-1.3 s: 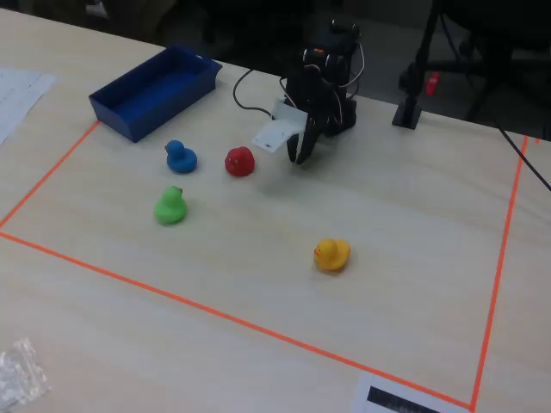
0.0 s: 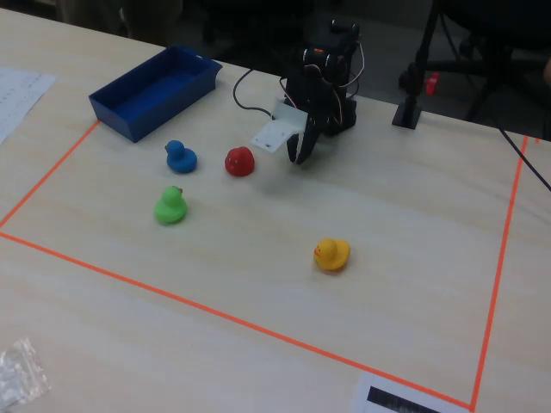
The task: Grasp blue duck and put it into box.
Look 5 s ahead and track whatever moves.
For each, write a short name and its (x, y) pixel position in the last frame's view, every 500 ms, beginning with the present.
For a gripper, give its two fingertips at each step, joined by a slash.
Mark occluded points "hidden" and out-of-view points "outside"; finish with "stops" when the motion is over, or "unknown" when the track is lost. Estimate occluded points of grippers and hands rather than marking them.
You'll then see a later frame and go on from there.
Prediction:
blue rubber duck: (181, 157) (181, 157) (181, 157) (181, 157) (181, 157) (181, 157) (181, 157) (181, 157) (180, 151) (143, 90) (125, 63)
black robot gripper: (292, 161)/(299, 163) (292, 161)/(299, 163) (292, 161)/(299, 163) (266, 144)/(272, 149) (201, 101)/(206, 114) (168, 99)/(171, 119) (166, 125)/(173, 146) (170, 139)/(179, 160) (173, 140)/(179, 151) (138, 81)/(139, 88) (122, 54)/(121, 60)

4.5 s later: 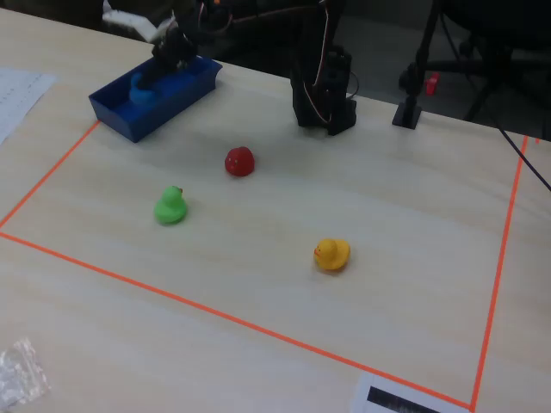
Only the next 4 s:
blue rubber duck: (143, 90) (125, 63) (120, 62) (131, 86) (142, 104) stops
black robot gripper: (138, 81)/(139, 88) (122, 54)/(121, 60) (116, 53)/(116, 59) (127, 75)/(126, 80) (128, 78)/(128, 83) (156, 81)/(158, 84) (255, 132)/(261, 134) (276, 150)/(282, 152) (289, 160)/(295, 163)

